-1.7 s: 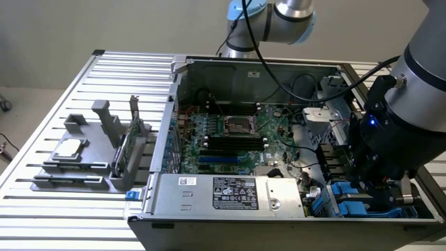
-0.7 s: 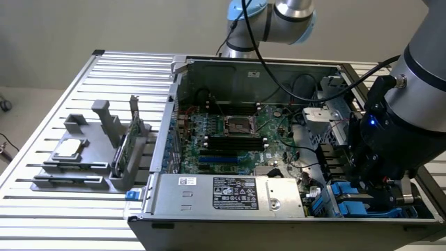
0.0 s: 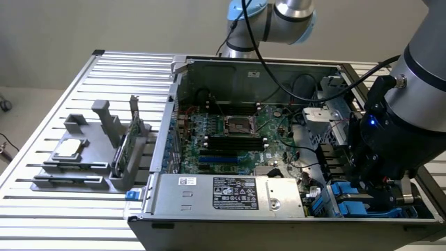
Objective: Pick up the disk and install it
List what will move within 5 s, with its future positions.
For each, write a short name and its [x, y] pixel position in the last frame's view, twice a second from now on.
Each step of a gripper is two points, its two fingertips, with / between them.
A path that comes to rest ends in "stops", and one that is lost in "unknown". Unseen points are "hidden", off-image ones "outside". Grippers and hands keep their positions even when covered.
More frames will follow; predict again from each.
gripper: [359, 189]/[355, 179] [362, 184]/[358, 174] [367, 174]/[363, 164] [373, 173]/[368, 163] [377, 173]/[372, 163] [379, 170]/[374, 160] [380, 170]/[375, 161] [379, 171]/[374, 161] [378, 171]/[373, 162] [377, 173]/[373, 163] [375, 171]/[373, 167]

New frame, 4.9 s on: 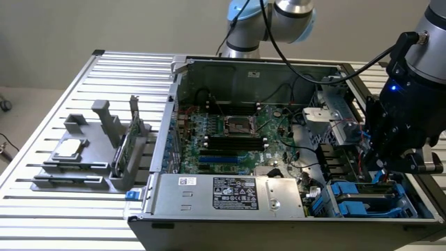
gripper: [376, 172]/[373, 165] [375, 171]/[373, 167] [374, 172]/[372, 168] [376, 175]/[374, 171] [377, 180]/[375, 176] [375, 182]/[373, 178] [374, 183]/[372, 179] stops

